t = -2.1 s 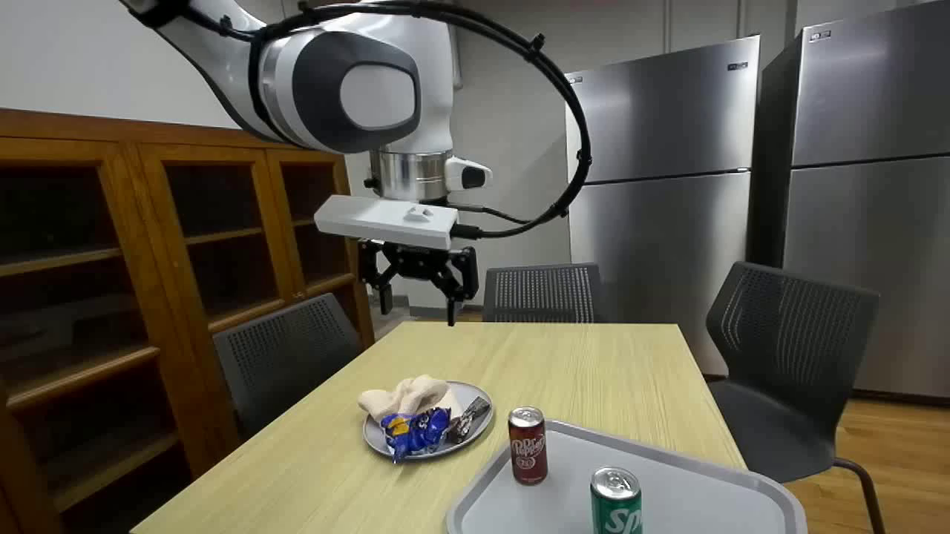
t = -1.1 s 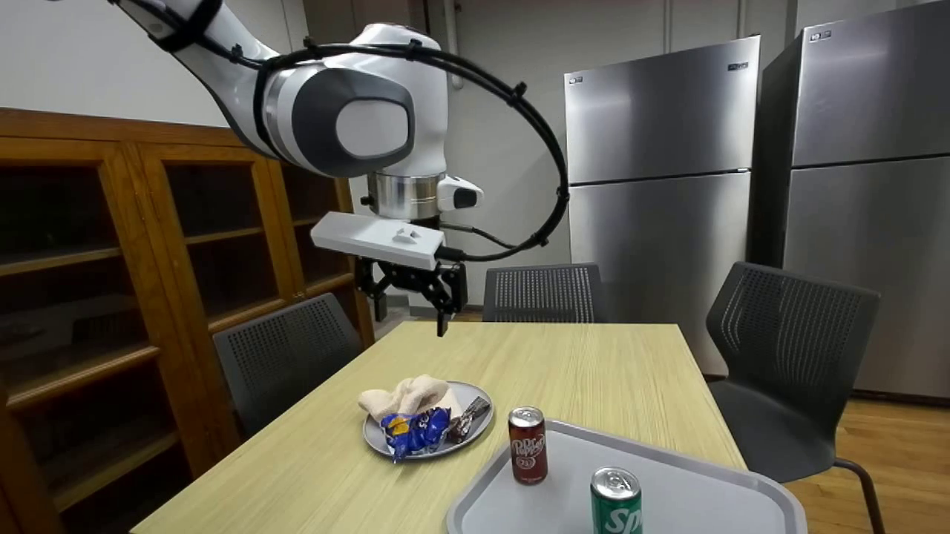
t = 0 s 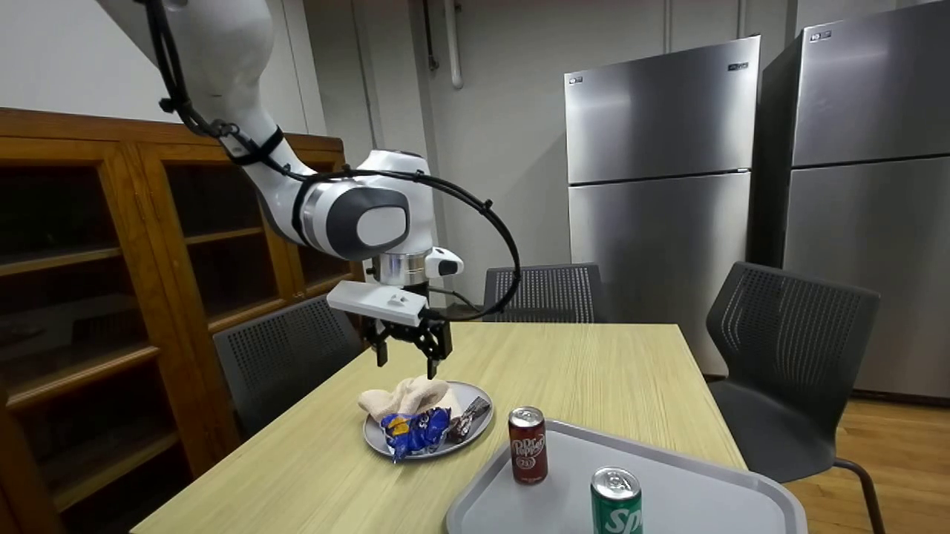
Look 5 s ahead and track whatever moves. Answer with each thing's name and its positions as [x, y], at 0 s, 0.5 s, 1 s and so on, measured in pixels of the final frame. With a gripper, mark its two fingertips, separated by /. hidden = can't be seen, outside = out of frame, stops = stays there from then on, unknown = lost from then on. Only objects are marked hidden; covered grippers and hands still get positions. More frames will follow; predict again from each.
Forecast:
blue snack bag: [416, 433] [416, 433] [416, 433] [416, 433] [415, 432] [414, 432] [396, 430] [376, 427] [349, 433] [300, 461] [276, 472]
gripper: [432, 375]/[385, 365] [431, 396]/[389, 381] [435, 408]/[396, 390] [433, 418]/[394, 400] [426, 422]/[395, 408] [416, 419]/[408, 415] [413, 415]/[413, 415] [398, 399]/[397, 399] [352, 416]/[352, 416] [306, 440]/[306, 440] [279, 452]/[278, 452]

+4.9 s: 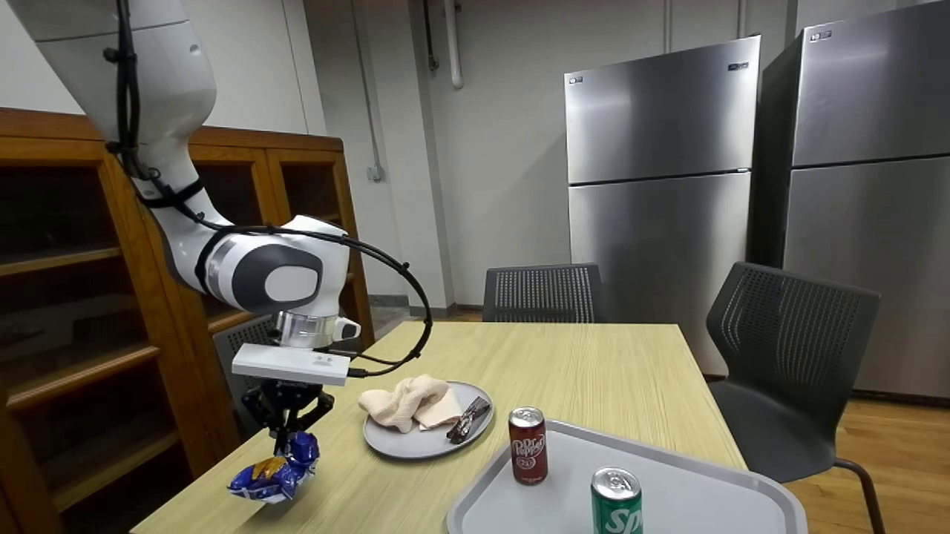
blue snack bag: [276, 472] [277, 474] [289, 490] stops
gripper: [283, 450]/[282, 450] [281, 453]/[281, 453] [293, 457]/[274, 458] [326, 430]/[274, 436] [372, 400]/[319, 401] [396, 388]/[346, 387] [396, 389]/[346, 388] [438, 395]/[390, 390] [468, 396]/[424, 389] [478, 401]/[437, 393] [483, 412]/[444, 403]

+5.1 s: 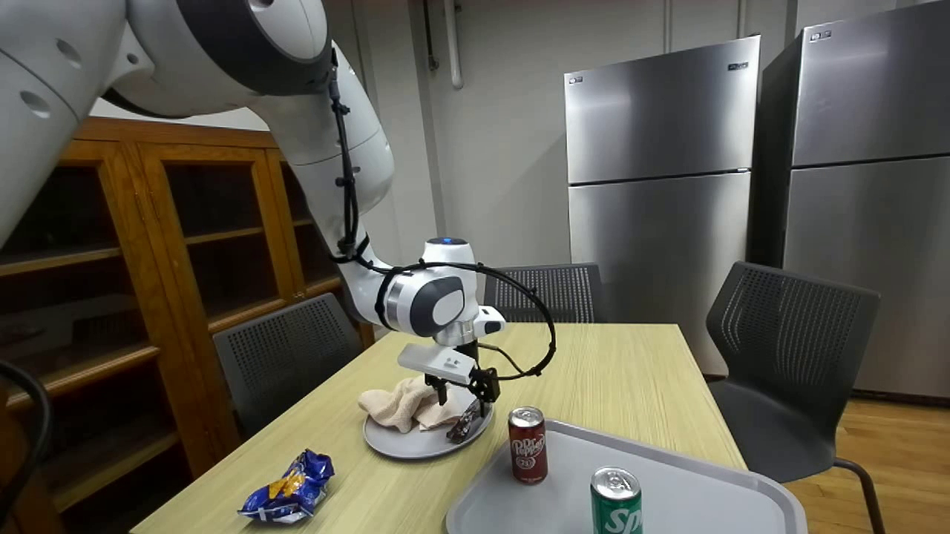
brown candy bar wrapper: [468, 420] [468, 420] [466, 420] [463, 415] [451, 409] [430, 407] [419, 432] [410, 458] [408, 472] [405, 487] [416, 507]
gripper: [484, 413]/[445, 404] [483, 415]/[449, 407] [472, 415]/[461, 413] [471, 414]/[465, 413] [457, 397]/[452, 396] [436, 400]/[430, 399] [418, 422]/[412, 420] [417, 454]/[411, 451] [413, 469]/[407, 466] [413, 480]/[408, 476] [418, 488]/[404, 479]

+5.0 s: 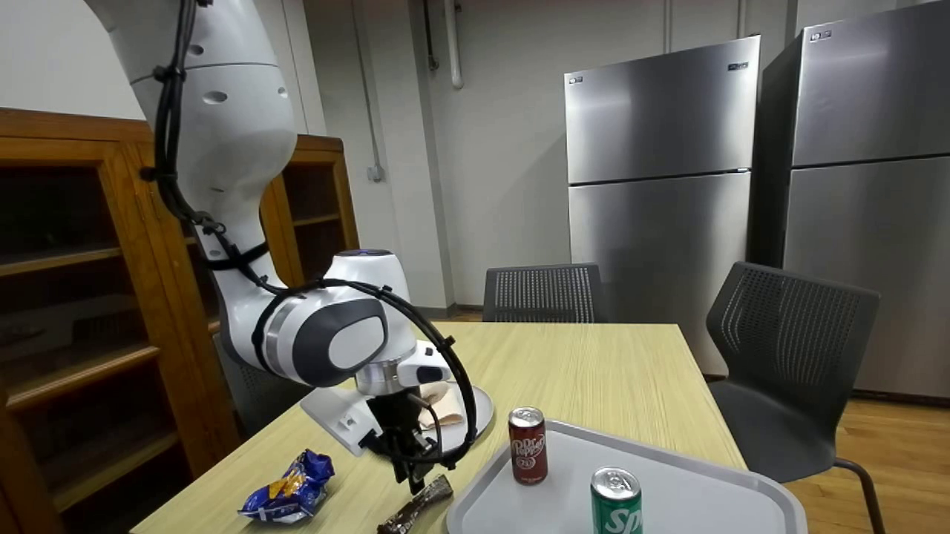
gripper: [418, 488]/[404, 479] [429, 477]/[394, 456] [426, 451]/[388, 432] [426, 454]/[388, 435] [426, 454]/[388, 435] [433, 432]/[396, 415] [436, 413]/[399, 401] [438, 410]/[402, 399] [440, 410]/[405, 399] [436, 402]/[402, 392] [433, 400]/[399, 391]

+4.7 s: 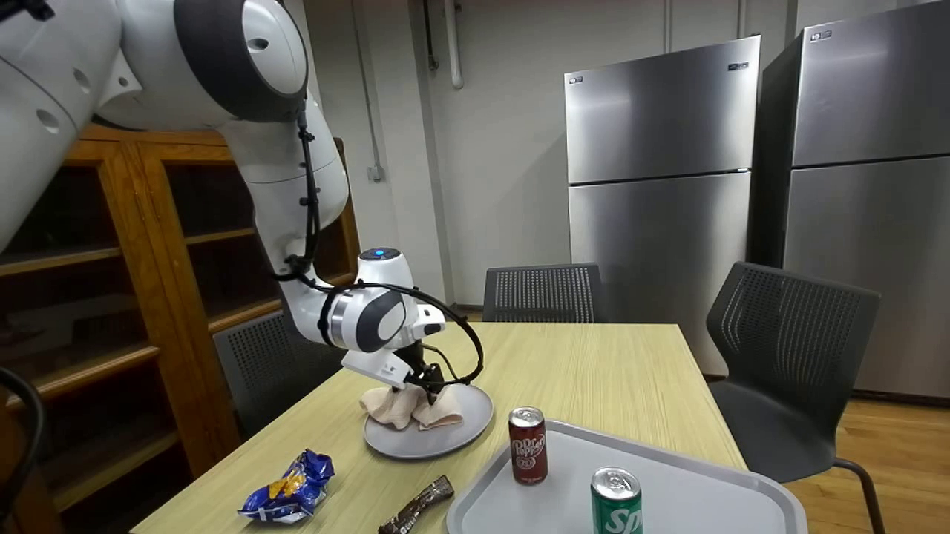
beige cloth: [411, 405] [412, 405] [412, 405] [413, 405] [415, 400] [409, 393] [385, 394] [348, 408] [327, 420] stops
gripper: [433, 399]/[399, 390] [434, 401]/[400, 392] [430, 403]/[406, 397] [419, 401]/[414, 400] [422, 393]/[418, 392] [416, 378]/[412, 377] [373, 379]/[368, 379] [332, 396]/[327, 396] [308, 406]/[303, 406] [306, 415]/[301, 416] [311, 419]/[306, 420]

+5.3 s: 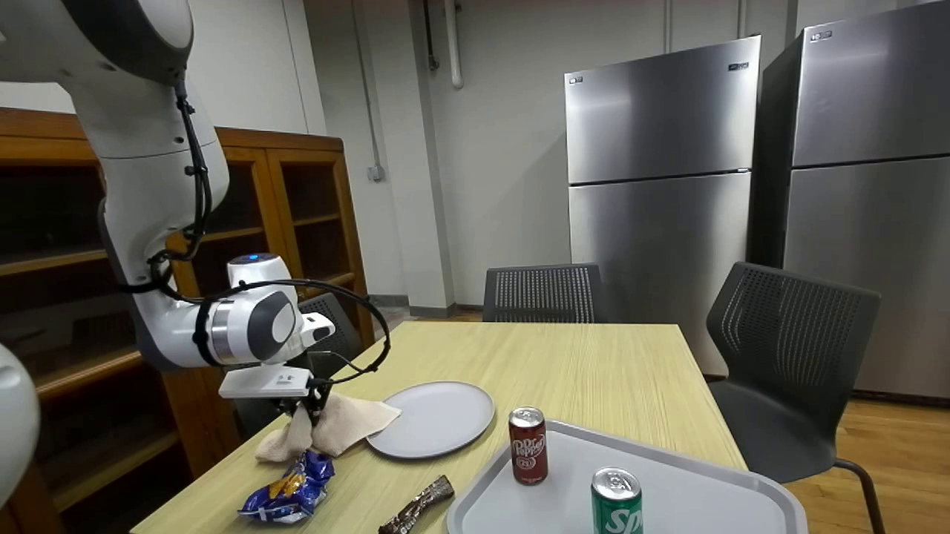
gripper: [316, 420]/[301, 421] [326, 407]/[286, 411] [347, 382]/[306, 385] [376, 370]/[337, 372] [404, 372]/[368, 370] [398, 375]/[359, 374] [382, 382]/[339, 382] [404, 388]/[361, 388] [433, 386]/[389, 384] [455, 387]/[406, 385] [481, 385]/[430, 384]

